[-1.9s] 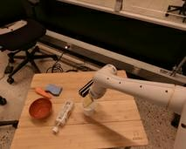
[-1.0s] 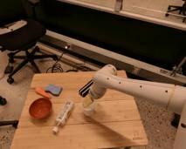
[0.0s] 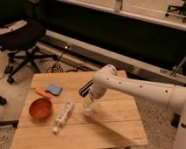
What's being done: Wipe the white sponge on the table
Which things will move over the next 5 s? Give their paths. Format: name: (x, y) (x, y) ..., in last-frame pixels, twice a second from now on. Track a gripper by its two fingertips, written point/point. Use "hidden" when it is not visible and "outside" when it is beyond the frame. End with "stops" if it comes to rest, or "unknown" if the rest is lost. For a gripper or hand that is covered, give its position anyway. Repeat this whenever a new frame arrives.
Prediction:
blue-grey sponge: (54, 90) (54, 90) (54, 90) (54, 90) (54, 90) (54, 90) (54, 90) (54, 89) (55, 87) (56, 86) hidden
robot's right gripper: (97, 96)/(83, 107) (101, 88)/(86, 99) (98, 68)/(84, 81) (80, 65)/(70, 79) (67, 69)/(59, 84) (60, 75)/(54, 90) (56, 78)/(51, 94) (59, 80)/(54, 94) (59, 84)/(57, 89) (59, 86)/(59, 87) (61, 84)/(61, 85)

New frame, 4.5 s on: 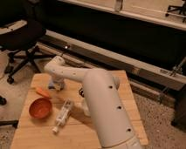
blue-grey sponge: (56, 86) hidden hidden hidden hidden hidden (81, 89) (74, 94) (68, 97) (63, 97) (59, 96)
black block with white stripes: (88, 88) hidden hidden hidden hidden hidden (90, 91) (91, 92) (91, 92) hidden hidden
clear plastic bottle with white label: (64, 116) (64, 116) (64, 116) (64, 116) (64, 116) (64, 116) (63, 116) (62, 117) (61, 118) stops
robot's right gripper: (59, 86)/(59, 87) (61, 84)/(61, 85) (64, 83)/(64, 84) (70, 83)/(70, 84) (77, 83)/(77, 84) (82, 88)/(82, 89) (83, 94)/(83, 95) (77, 99)/(77, 100) (71, 99)/(71, 100) (66, 99)/(66, 100) (62, 97)/(62, 98)

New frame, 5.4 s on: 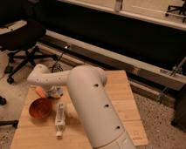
blue-grey sponge: (55, 93) (51, 88) (58, 82) (66, 77) (76, 78) (83, 81) (77, 90) (69, 98) (63, 98) (57, 96) (53, 91)
black block with white stripes: hidden hidden hidden hidden hidden (91, 92) (93, 98) (94, 98) hidden hidden hidden
robot's right gripper: (58, 95)/(58, 96) (54, 90)/(54, 91) (59, 83)/(59, 84) (70, 81)/(70, 81) (81, 81)/(80, 81) (84, 89)/(84, 90) (81, 100)/(80, 101) (74, 102)/(74, 103) (67, 102)/(67, 103) (61, 98)/(61, 99) (56, 93)/(56, 94)

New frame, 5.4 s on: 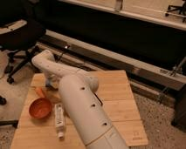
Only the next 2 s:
blue-grey sponge: (52, 84) (57, 81) (62, 80) (68, 79) (73, 78)
robot's right gripper: (57, 87)/(57, 87) (62, 84)/(62, 85) (69, 83)/(69, 84) (71, 83)/(71, 83) (76, 82)/(76, 83)

